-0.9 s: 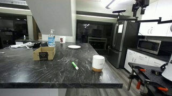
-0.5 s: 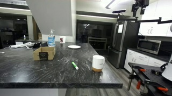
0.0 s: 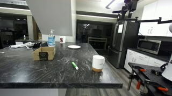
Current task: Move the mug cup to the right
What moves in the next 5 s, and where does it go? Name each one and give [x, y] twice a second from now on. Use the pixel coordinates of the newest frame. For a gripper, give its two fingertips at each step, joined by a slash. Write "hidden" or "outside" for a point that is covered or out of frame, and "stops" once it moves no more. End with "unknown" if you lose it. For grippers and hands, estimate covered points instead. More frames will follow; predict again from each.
white mug with cork base: [98, 63] [98, 63] [98, 63] [98, 63] [98, 63] [98, 63] [99, 63] [98, 57] [95, 50] [93, 53] [91, 55]
gripper: [123, 19]/[129, 18] [108, 30]/[112, 31] [100, 42]/[105, 45] [96, 49]/[101, 52] [96, 55]/[101, 57] [96, 59]/[100, 61] [97, 59]/[97, 60] [96, 54]/[96, 54] [94, 47]/[94, 47] [91, 50]/[92, 50] [90, 52]/[90, 52]

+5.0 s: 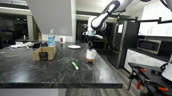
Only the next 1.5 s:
gripper: [90, 52]/[90, 52] [89, 51]/[90, 53] [90, 46]/[92, 48] [95, 40]/[99, 41]

